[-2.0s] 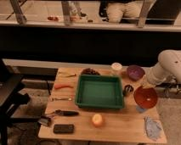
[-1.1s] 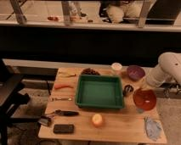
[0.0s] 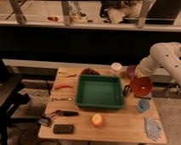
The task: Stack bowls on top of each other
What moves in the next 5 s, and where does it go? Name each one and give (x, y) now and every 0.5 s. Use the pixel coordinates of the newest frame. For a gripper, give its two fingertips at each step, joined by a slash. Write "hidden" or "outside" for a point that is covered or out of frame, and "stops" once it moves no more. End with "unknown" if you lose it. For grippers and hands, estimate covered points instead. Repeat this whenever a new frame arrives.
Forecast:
red bowl: (141, 86) (140, 83) (140, 79) (140, 77) (139, 74) (140, 74) (141, 74) (139, 72) (138, 71) stops
robot's right gripper: (137, 75)/(137, 73) (137, 72)/(136, 71) (137, 69)/(136, 68) (135, 67)/(135, 66) (136, 65)/(136, 64) (137, 65)/(137, 64) (137, 64)/(137, 63) (136, 62)/(136, 61) (134, 61)/(134, 60) stops

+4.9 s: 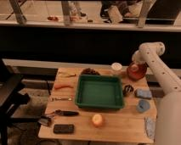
robot's right gripper: (134, 61)/(134, 60) (135, 61)/(134, 60) (135, 61)/(134, 60) (134, 61)/(134, 60) (134, 63)/(132, 58) (136, 67)/(130, 53) (138, 68)/(131, 53) (138, 68)/(131, 53) (140, 71)/(134, 55) (140, 75)/(134, 59) (138, 79)/(133, 64)

